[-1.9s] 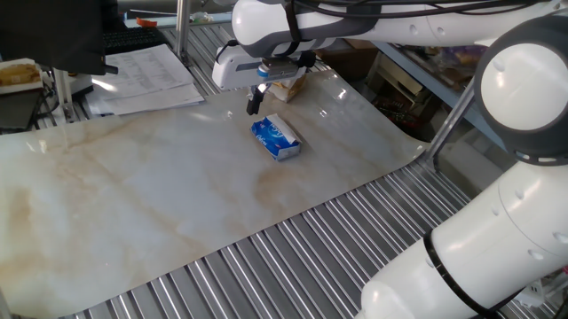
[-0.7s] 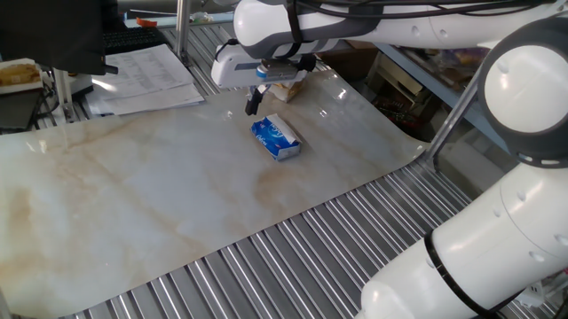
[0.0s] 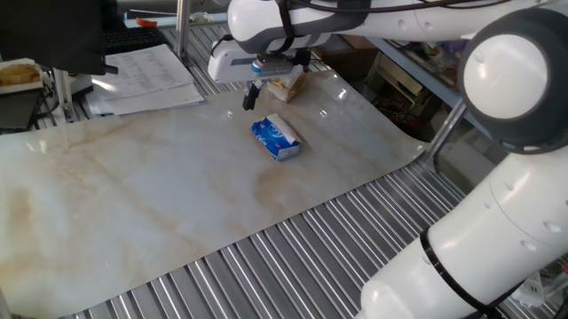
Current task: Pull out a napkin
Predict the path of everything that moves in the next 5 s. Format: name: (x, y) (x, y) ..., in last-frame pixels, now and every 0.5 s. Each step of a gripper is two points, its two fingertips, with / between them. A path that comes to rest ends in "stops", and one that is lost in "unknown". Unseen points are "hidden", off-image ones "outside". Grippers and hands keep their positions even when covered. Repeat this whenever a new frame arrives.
robot gripper: (245, 109)/(251, 109) (249, 112)/(255, 111) (255, 114)/(261, 114) (260, 113)/(265, 113) (265, 111)/(270, 111) (269, 109)/(274, 109) (274, 108)/(279, 108) stops

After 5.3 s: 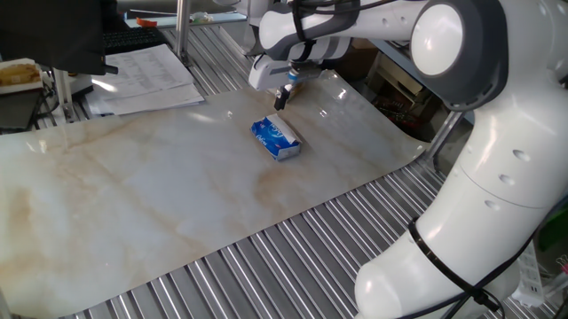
robot gripper: (277, 110)/(282, 109) (276, 110)/(282, 109) (276, 110)/(281, 109) (276, 110)/(281, 110) (276, 110)/(281, 109) (276, 110)/(281, 109) (276, 110)/(281, 109) (276, 109)/(281, 109) (276, 106)/(281, 105) (276, 101)/(280, 101) (277, 97)/(281, 97)

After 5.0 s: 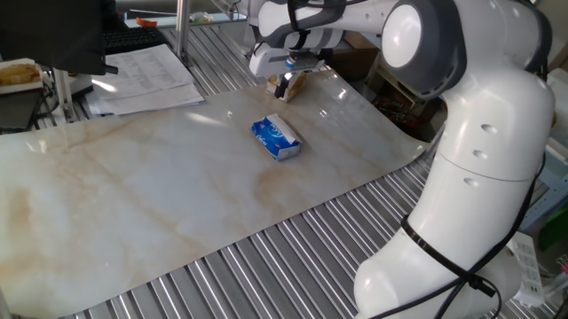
robot gripper: (277, 97)/(281, 97) (277, 97)/(282, 97) (278, 96)/(283, 96) (278, 96)/(283, 96) (277, 96)/(283, 96) (275, 95)/(280, 95) (278, 96)/(282, 96) (286, 99)/(291, 99) (295, 106)/(299, 106) (294, 115)/(298, 115) (292, 122)/(297, 122)

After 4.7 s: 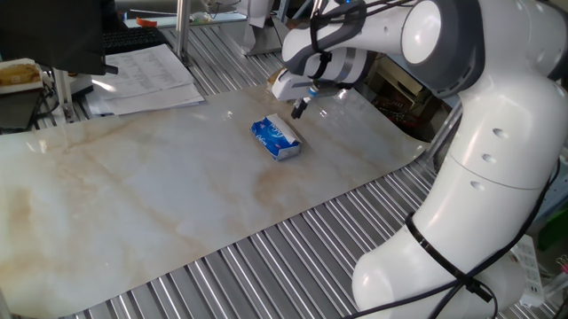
robot gripper: (293, 118)/(297, 118) (292, 125)/(296, 124) (291, 126)/(298, 125) (290, 128)/(299, 126) (288, 129)/(300, 128) (281, 131)/(306, 126) (280, 131)/(307, 126) (280, 136)/(308, 132) (282, 136)/(309, 131) (284, 132)/(311, 127) (281, 138)/(308, 133)

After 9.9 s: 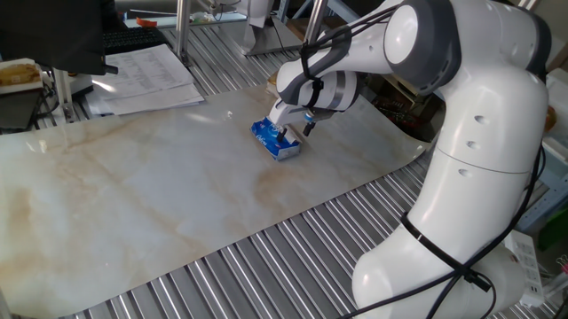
robot gripper: (279, 141)/(305, 135) (279, 141)/(305, 135) (279, 141)/(305, 135) (283, 140)/(301, 136) (288, 139)/(296, 137) (292, 137)/(295, 136) (293, 133)/(296, 132) (294, 129)/(297, 128) (294, 124)/(299, 122) (296, 113)/(300, 111) (298, 106)/(303, 105)

